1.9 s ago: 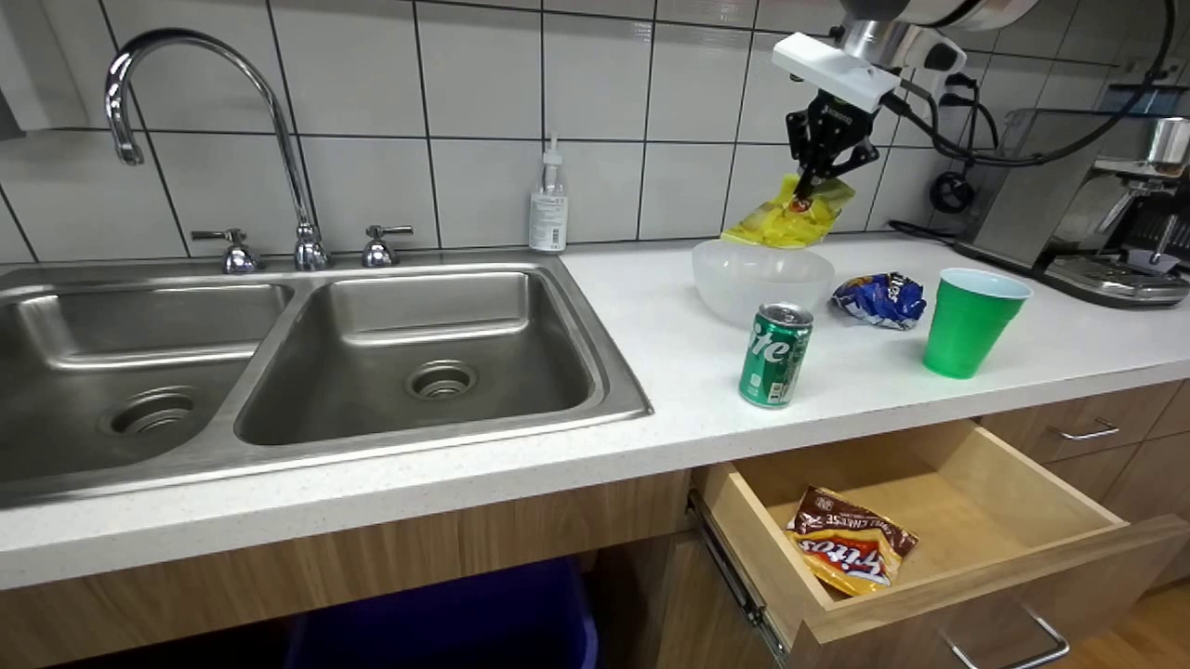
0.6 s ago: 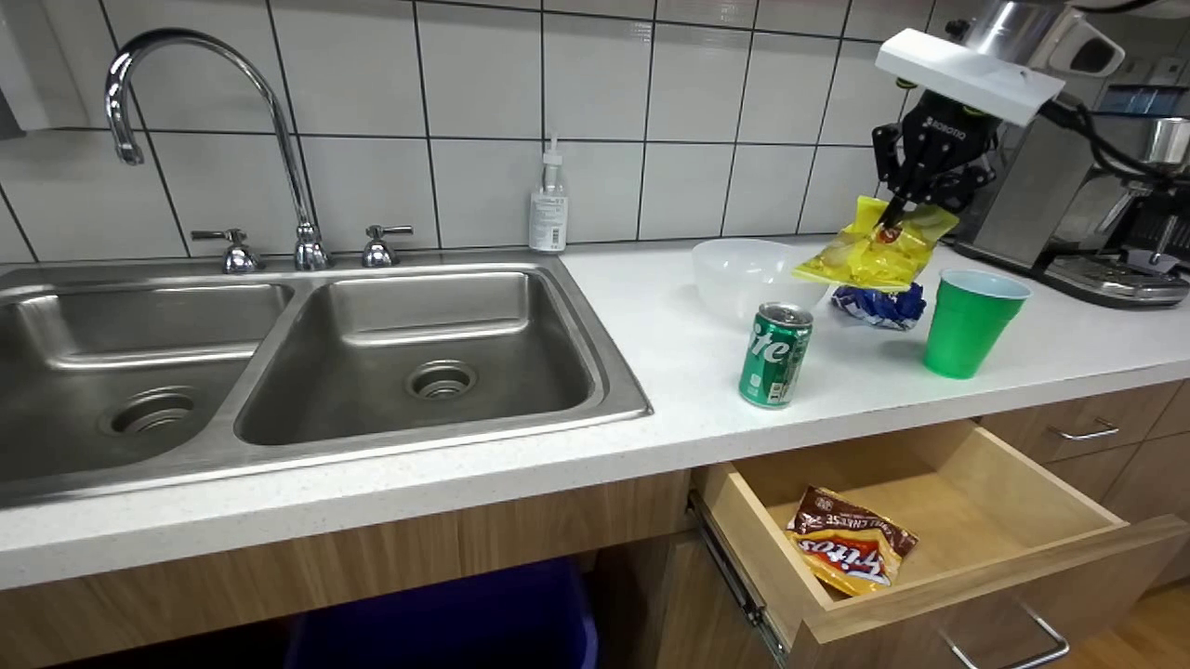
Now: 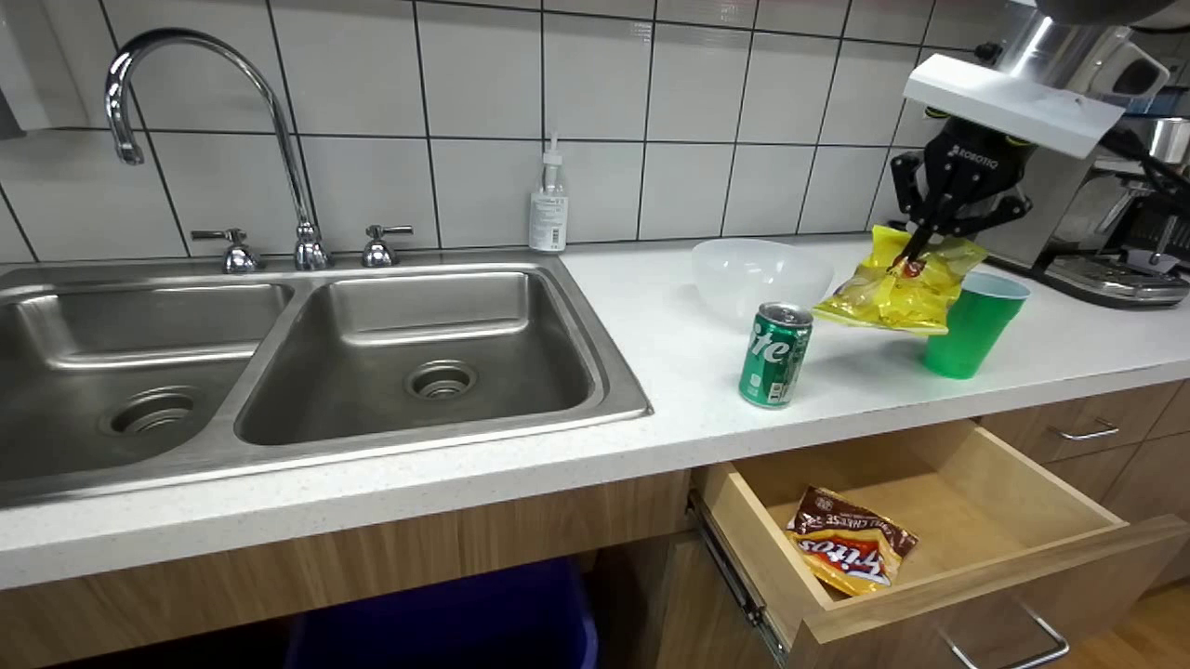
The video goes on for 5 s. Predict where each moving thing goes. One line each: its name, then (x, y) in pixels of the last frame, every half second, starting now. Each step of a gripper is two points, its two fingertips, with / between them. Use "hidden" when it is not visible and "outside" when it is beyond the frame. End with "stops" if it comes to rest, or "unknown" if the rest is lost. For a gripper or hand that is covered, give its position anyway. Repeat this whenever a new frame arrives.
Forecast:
yellow chip bag: (900, 284) (921, 320) (939, 350) (957, 375) (974, 400) (976, 423) (972, 446) (953, 467) (929, 478) (919, 489) (905, 492)
gripper: (911, 256)/(911, 256) (928, 291)/(927, 291) (946, 319)/(945, 319) (967, 342)/(966, 341) (982, 367)/(981, 366) (985, 387)/(984, 387) (976, 408)/(975, 408) (957, 428)/(956, 428) (949, 448)/(948, 447) (945, 464)/(944, 464) (932, 465)/(931, 465)

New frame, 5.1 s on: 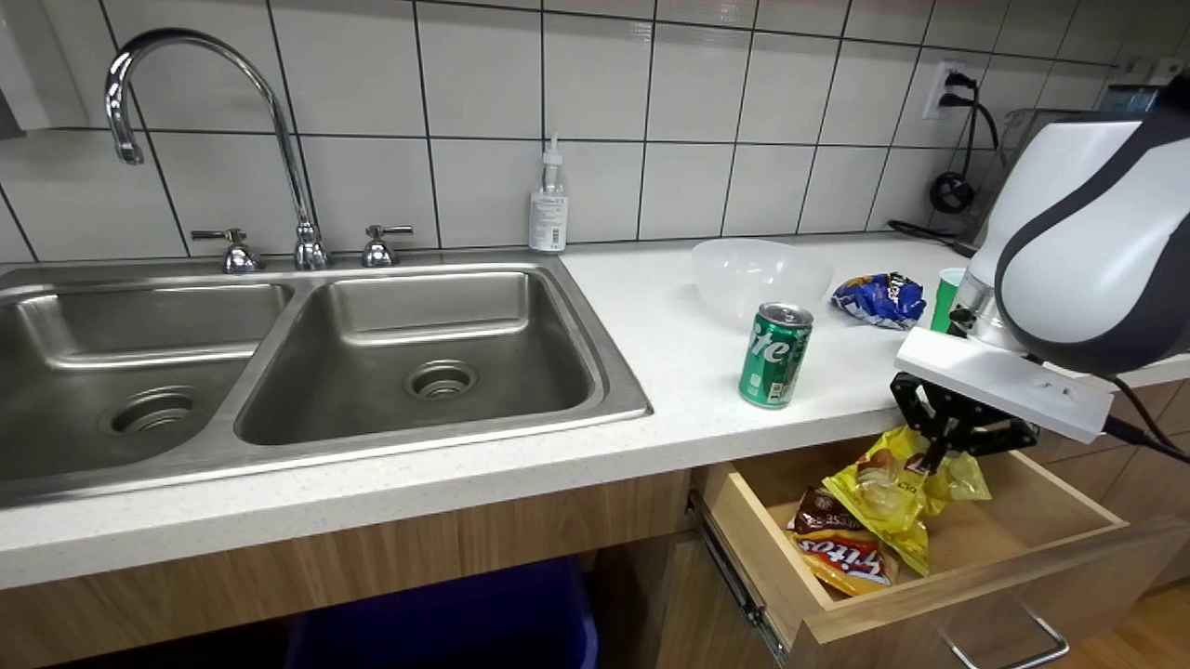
yellow chip bag: (902, 492) (907, 489) (911, 489) (918, 489) (938, 500) (948, 509) stops
gripper: (929, 465)/(928, 464) (959, 467)/(909, 445) (1000, 482)/(908, 444) (1012, 482)/(920, 445) (1024, 482)/(930, 445) (1024, 479)/(931, 443) (1016, 465)/(921, 430) (1010, 422)/(915, 389) (1008, 371)/(915, 335) (996, 315)/(911, 275) (987, 244)/(917, 201)

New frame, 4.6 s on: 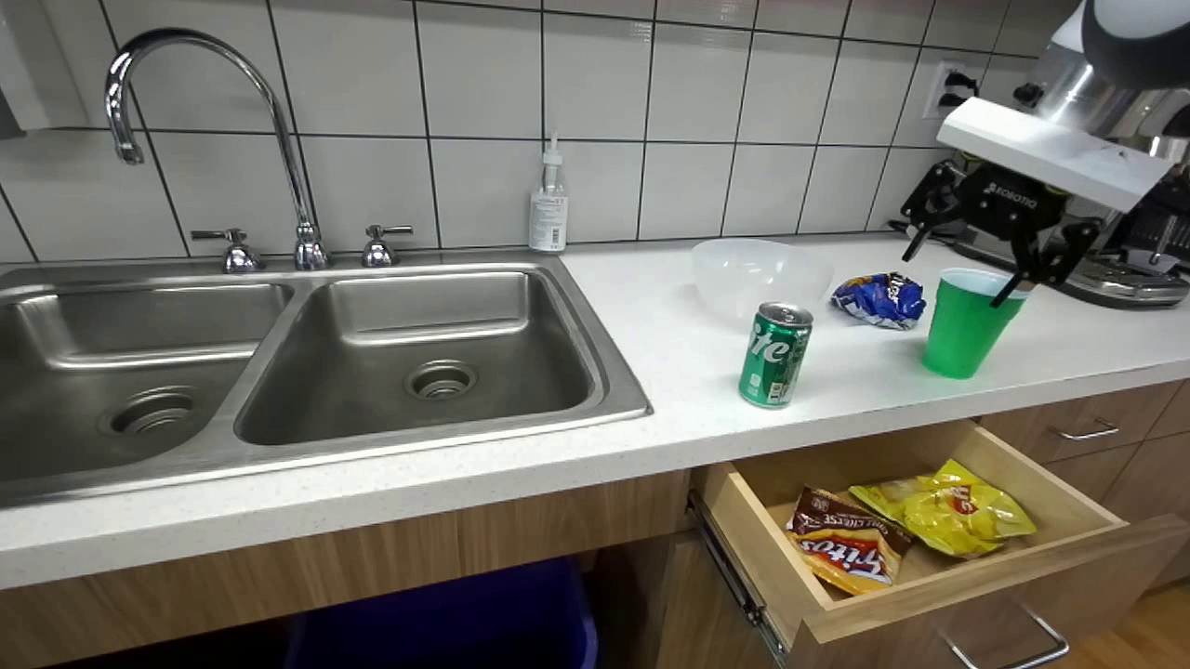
gripper: (994, 300)/(911, 260) (983, 233)/(916, 190) (962, 217)/(904, 175) (961, 216)/(904, 175) (961, 217)/(904, 175) (944, 204)/(898, 161) (922, 208)/(892, 167) (898, 233)/(876, 196) (898, 252)/(878, 219) (915, 267)/(893, 236) (920, 282)/(897, 251)

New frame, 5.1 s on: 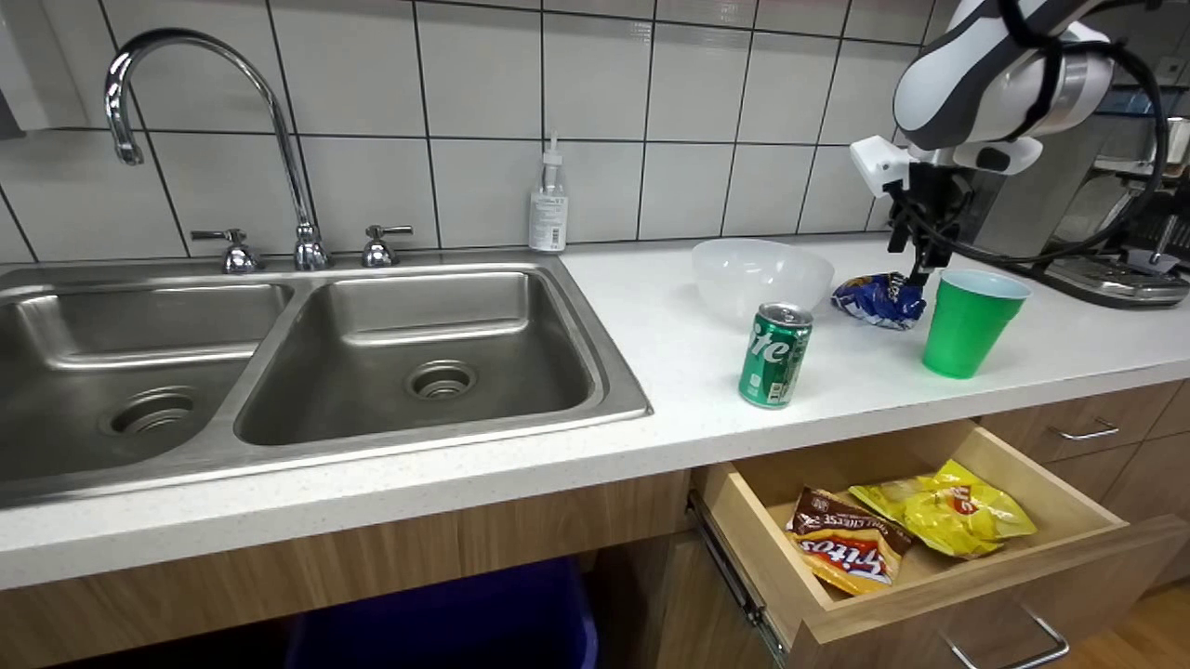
blue chip bag: (880, 299) (880, 299) (880, 299) (880, 299) (880, 299) (881, 299) (878, 294) (882, 284) (888, 250) (904, 215) (927, 196)
gripper: (920, 284)/(897, 253) (920, 287)/(897, 256) (917, 289)/(894, 258) (911, 287)/(889, 256) (906, 288)/(885, 257) (899, 285)/(887, 267) (892, 279)/(892, 279) (895, 273)/(894, 273) (901, 233)/(901, 233) (921, 195)/(920, 195) (947, 173)/(946, 173)

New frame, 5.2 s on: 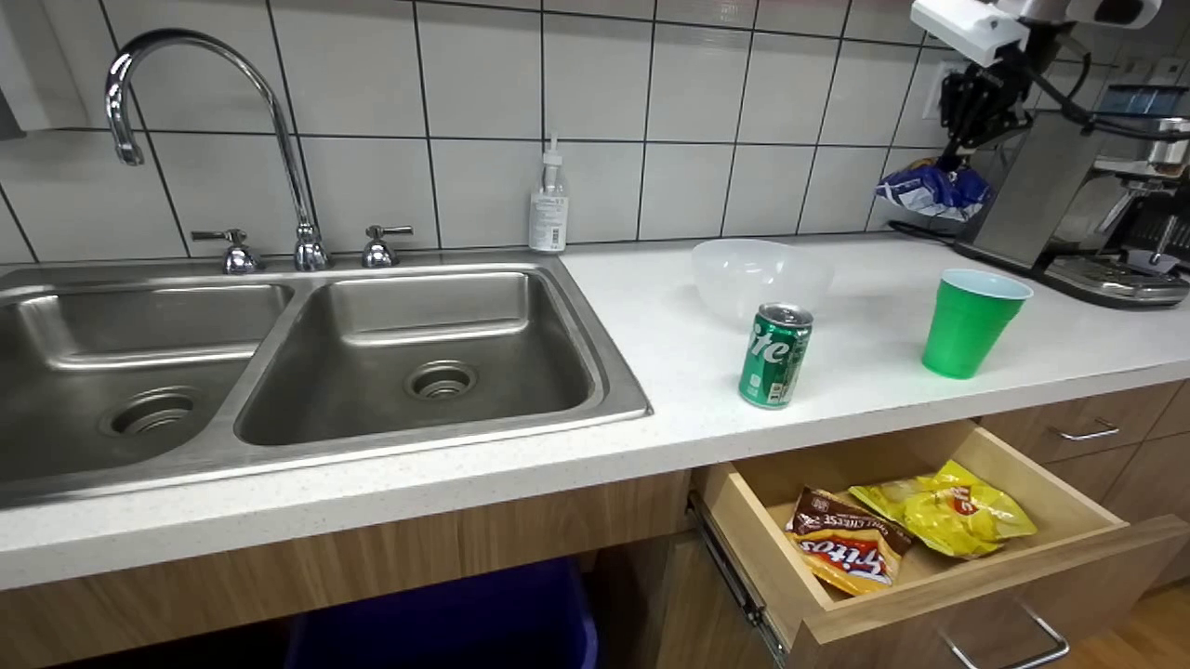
blue chip bag: (935, 191) (941, 199) (948, 224) (958, 258) (970, 304) (994, 354) (1010, 396) (1010, 432) (1010, 467) (973, 480) (935, 496)
gripper: (950, 168)/(950, 168) (954, 171)/(954, 171) (957, 198)/(957, 198) (961, 223)/(960, 223) (957, 271)/(957, 270) (973, 322)/(972, 322) (1003, 365)/(1002, 364) (1016, 406)/(1015, 406) (988, 428)/(987, 428) (950, 437)/(949, 437) (925, 465)/(925, 465)

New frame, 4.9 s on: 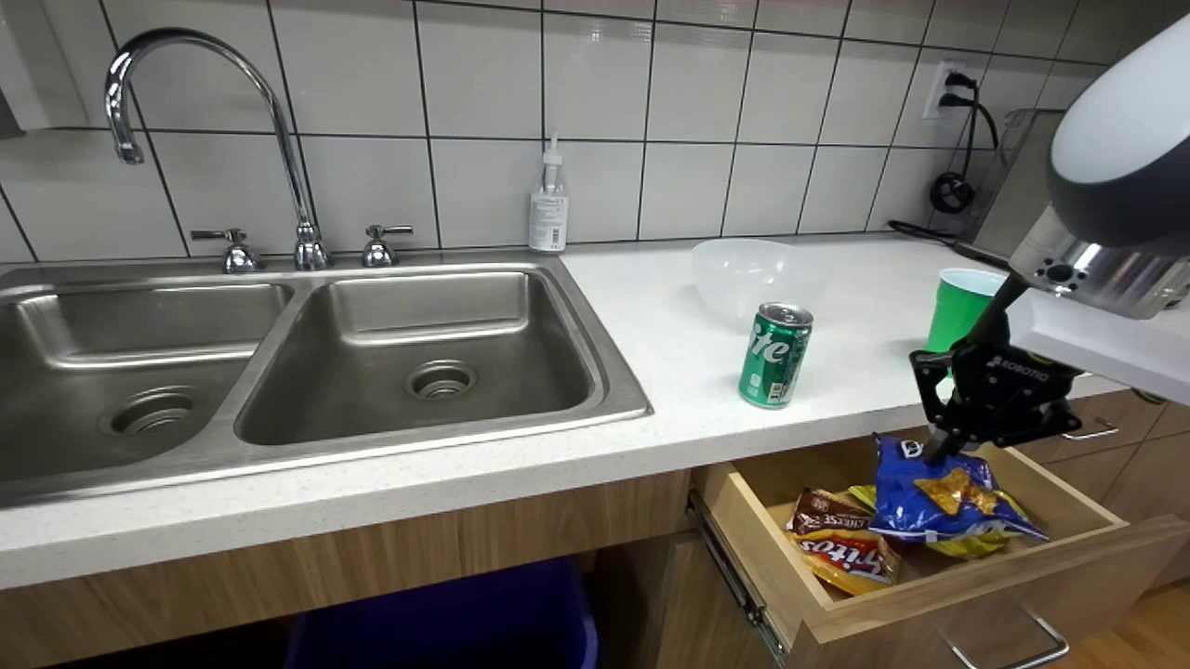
blue chip bag: (945, 494) (910, 501) (881, 504) (861, 505) (850, 507) (851, 516) (850, 530) stops
gripper: (932, 459)/(931, 459) (903, 469)/(902, 468) (878, 468)/(877, 468) (861, 473)/(860, 472) (846, 472)/(845, 471) (859, 480)/(824, 460) (910, 503)/(825, 464) (947, 497)/(855, 463) (992, 485)/(892, 455) (1001, 481)/(900, 451) (1001, 482)/(900, 452)

